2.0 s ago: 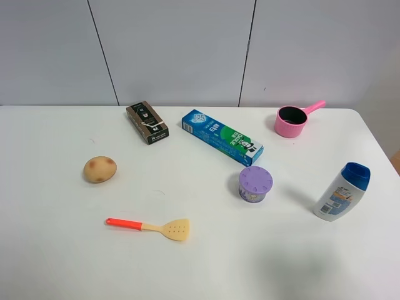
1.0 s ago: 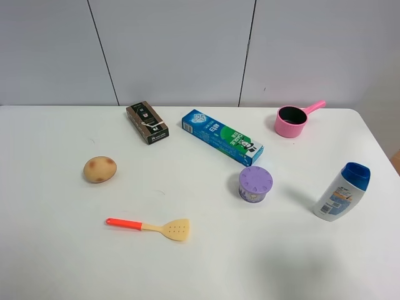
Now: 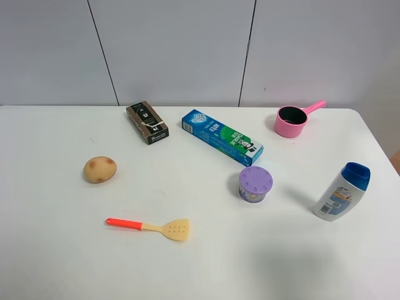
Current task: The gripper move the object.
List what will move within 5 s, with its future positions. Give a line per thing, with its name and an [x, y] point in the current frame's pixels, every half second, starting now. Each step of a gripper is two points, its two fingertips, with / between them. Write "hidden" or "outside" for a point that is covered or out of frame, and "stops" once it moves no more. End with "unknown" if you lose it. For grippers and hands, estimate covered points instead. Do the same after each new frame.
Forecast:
purple lidded container: [255, 184] [255, 184] [255, 184] [255, 184] [255, 184] [255, 184] [255, 184] [255, 184] [255, 185] [254, 185] [273, 164]
black robot gripper: outside outside [358, 169]/[355, 159] [315, 158]/[311, 148] [262, 142]/[258, 134] [237, 175]/[250, 166] [246, 187]/[267, 167] [245, 196]/[272, 172] [244, 197]/[273, 174] [243, 192]/[270, 174] [261, 172]/[290, 153]

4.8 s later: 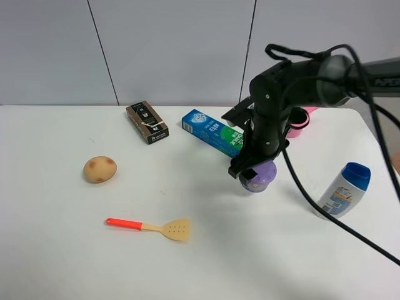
purple lidded container: [258, 174] [304, 144] [310, 110] [311, 91] [304, 96] [295, 106] [293, 109] [293, 110] [290, 119] stops
black robot gripper: [247, 182]/[274, 162] [291, 151]/[323, 133] [296, 114]/[328, 99] [297, 93]/[328, 81] [290, 98]/[320, 88] [282, 106]/[310, 97] [281, 111]/[308, 102] [281, 113]/[309, 104] [280, 111]/[313, 103] [296, 99]/[329, 90] [349, 100]/[360, 90]

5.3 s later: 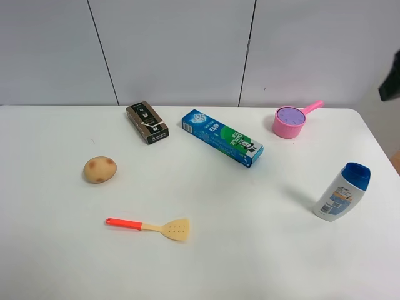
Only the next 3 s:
black robot gripper: [383, 100]/[379, 91] outside [398, 196]/[396, 192] [393, 214]/[392, 206] [388, 231]/[388, 220] [386, 241]/[386, 227] outside

